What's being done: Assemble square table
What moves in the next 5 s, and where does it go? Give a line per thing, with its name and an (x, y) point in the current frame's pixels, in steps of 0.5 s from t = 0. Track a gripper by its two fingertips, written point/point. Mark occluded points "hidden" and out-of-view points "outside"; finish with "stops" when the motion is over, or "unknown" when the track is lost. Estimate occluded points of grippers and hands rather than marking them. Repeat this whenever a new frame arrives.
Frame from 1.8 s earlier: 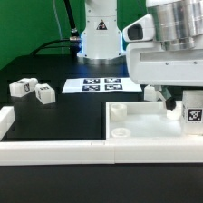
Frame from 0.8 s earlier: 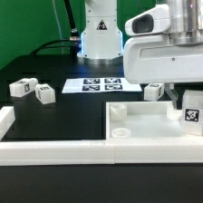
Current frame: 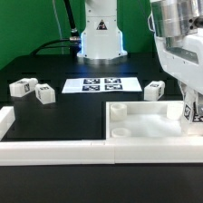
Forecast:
gripper: (193, 106)/(200, 111) (189, 105)/outside (182, 106)/outside (177, 109)/outside (181, 111)/outside (185, 109)/outside (190, 107)/(201, 112) (192, 107)/(197, 114) (197, 106)/(195, 114) outside/(199, 111) outside

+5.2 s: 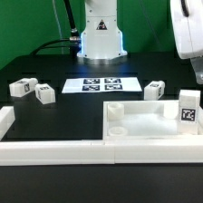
gripper: outside outside (196, 51)/outside (179, 61)/outside (157, 69)/(185, 70) (140, 73)/(168, 76) (128, 74)/(154, 79) (141, 71)/(170, 75) (141, 79)/(169, 82) (140, 81)/(167, 84) (139, 87)/(164, 90)

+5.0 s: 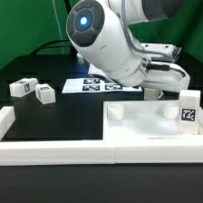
white tagged table leg: (154, 91) (154, 91) (152, 90) (151, 90) (142, 59) (143, 57) (139, 52) (132, 62) (126, 63) (131, 76) (132, 87)
gripper: (139, 87)/(164, 90) (141, 89)/(162, 92) (145, 90)/(156, 91) (143, 87)/(154, 89) (135, 53)/(149, 52) (131, 53)/(146, 52) (131, 41)/(148, 39) (123, 51)/(141, 48) (113, 46)/(132, 43) (121, 68)/(140, 67) (125, 69)/(144, 68)

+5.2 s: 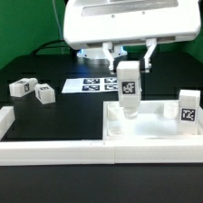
white tagged table leg: (129, 88) (123, 98) (119, 105) (120, 109) (120, 110) (115, 110) stops
gripper: (117, 73)/(137, 72) (111, 84)/(130, 84) (110, 87)/(129, 87) (112, 92)/(130, 92) (112, 93)/(130, 93) (101, 93)/(142, 94) (101, 93)/(142, 94) (92, 81)/(135, 80) (89, 83)/(130, 80) (92, 89)/(133, 86) (94, 97)/(136, 95)

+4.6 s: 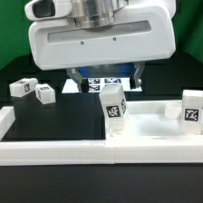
white tagged table leg: (115, 110) (115, 110) (117, 110) (115, 110) (114, 109) (114, 109) (116, 110) (115, 110) (115, 110) (117, 110) (124, 110)
gripper: (91, 90)/(132, 86) (95, 99)/(137, 98) (106, 98)/(124, 99) (110, 97)/(120, 102) (125, 96)/(124, 102) (125, 95)/(128, 104) (123, 94)/(143, 105) (102, 98)/(134, 106) (95, 102)/(134, 104) (107, 102)/(123, 104) (118, 102)/(128, 106)

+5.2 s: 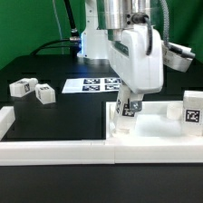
white tagged table leg: (126, 110) (123, 111) (125, 111) (126, 111) (126, 111) (123, 112) (121, 112) (121, 112) (122, 112) (122, 112) (124, 112)
gripper: (129, 103)/(134, 108) (132, 104)/(131, 109) (130, 97)/(140, 110) (120, 98)/(147, 108) (113, 101)/(151, 107) (120, 102)/(134, 106) (124, 103)/(129, 108) (127, 104)/(129, 109) (115, 102)/(143, 109) (109, 101)/(151, 103) (116, 102)/(137, 103)

